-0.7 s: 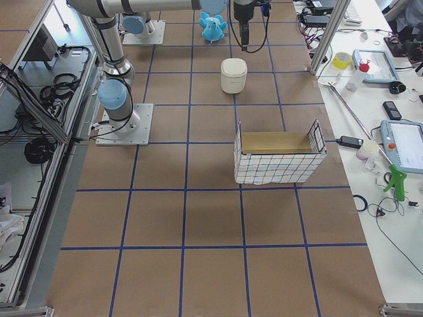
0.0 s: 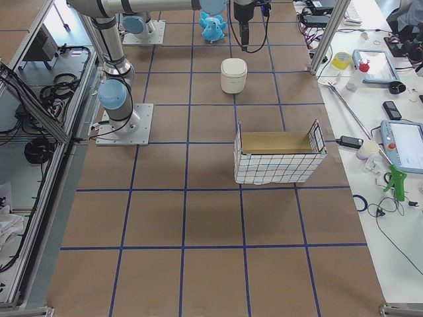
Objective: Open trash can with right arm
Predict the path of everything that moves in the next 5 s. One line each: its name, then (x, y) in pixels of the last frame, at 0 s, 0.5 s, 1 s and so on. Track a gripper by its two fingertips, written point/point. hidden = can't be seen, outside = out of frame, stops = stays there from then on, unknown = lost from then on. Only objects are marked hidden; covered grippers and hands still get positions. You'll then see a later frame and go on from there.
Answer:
cream trash can lid: (234, 66) (234, 66) (234, 66) (234, 66) (234, 66) (234, 66) (234, 64) (234, 60) (234, 56) stops
black robot gripper: (245, 50)/(245, 49) (241, 52)/(241, 50) (238, 53)/(238, 52) (236, 58)/(236, 57) (234, 67)/(234, 65) (234, 71)/(234, 70) (235, 68)/(235, 67) (236, 62)/(236, 61) (238, 56)/(238, 55) (240, 54)/(240, 53) (241, 53)/(241, 52)

